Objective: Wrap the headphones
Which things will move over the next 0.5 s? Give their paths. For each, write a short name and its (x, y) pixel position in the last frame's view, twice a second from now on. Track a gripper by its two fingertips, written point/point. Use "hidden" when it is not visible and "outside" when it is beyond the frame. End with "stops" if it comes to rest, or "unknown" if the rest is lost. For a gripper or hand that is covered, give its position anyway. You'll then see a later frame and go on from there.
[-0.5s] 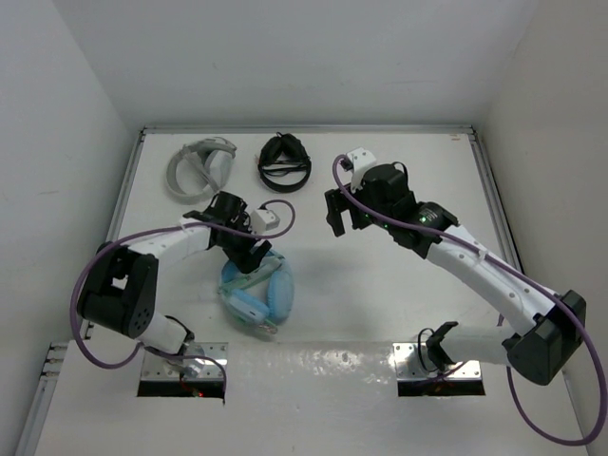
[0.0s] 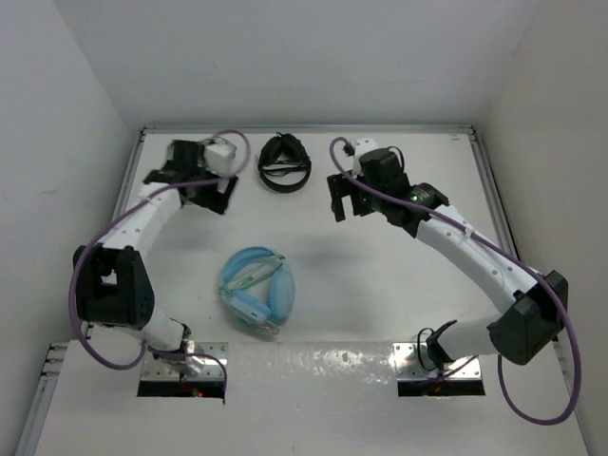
robot's left gripper: (195, 192)/(222, 204) (116, 197)/(153, 194)
robot's right gripper: (336, 204)/(369, 193) (392, 211)/(425, 216)

